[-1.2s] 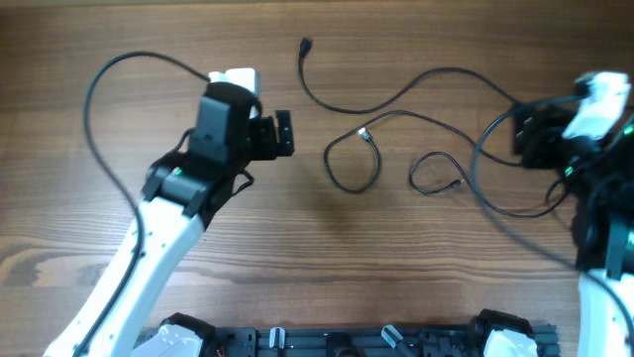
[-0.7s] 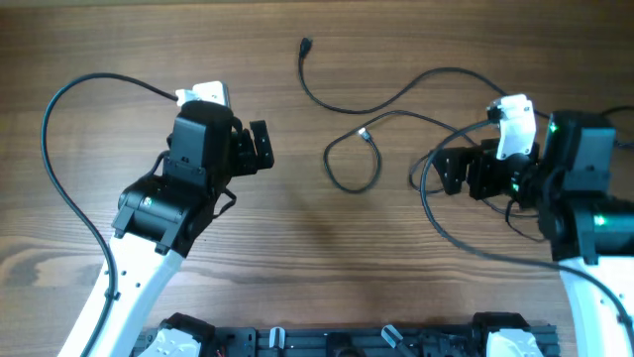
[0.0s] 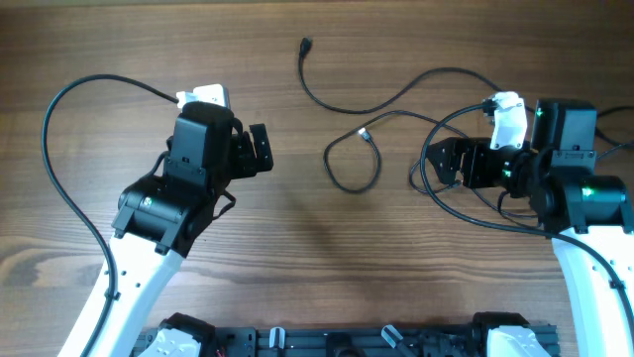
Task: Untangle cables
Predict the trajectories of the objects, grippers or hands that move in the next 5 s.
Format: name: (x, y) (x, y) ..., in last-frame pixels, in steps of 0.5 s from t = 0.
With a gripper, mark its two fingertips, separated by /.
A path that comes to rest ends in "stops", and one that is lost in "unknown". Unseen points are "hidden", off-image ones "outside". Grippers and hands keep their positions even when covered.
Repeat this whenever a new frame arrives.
robot's left gripper: (205, 139)/(261, 132) (205, 139)/(261, 132) (204, 141)/(260, 135) (192, 124)/(247, 124) (170, 160)/(222, 162) (178, 185)/(223, 182) (178, 192)/(223, 186) stops
robot's right gripper: (428, 150)/(473, 149) (428, 150)/(473, 149) (428, 150)/(473, 149) (428, 150)/(473, 149) (428, 150)/(473, 149) (428, 150)/(473, 149) (428, 150)/(473, 149) (428, 150)/(473, 149) (428, 150)/(473, 149) (429, 150)/(474, 149) (445, 129)/(498, 119)

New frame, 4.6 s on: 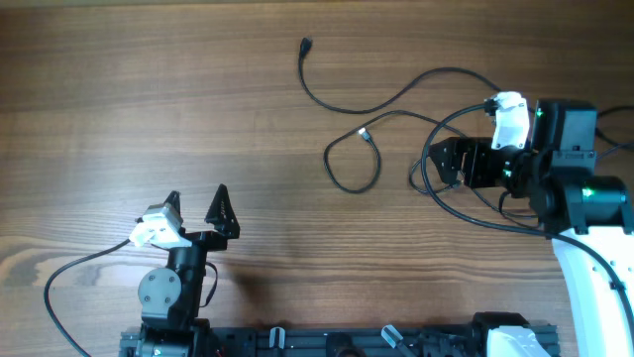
robot's right gripper: (432, 150)/(478, 149) (444, 132)/(497, 119) (436, 170)/(488, 152) (435, 183)/(488, 166) (435, 192)/(486, 177) (438, 190)/(490, 177) (450, 184)/(500, 180) stops

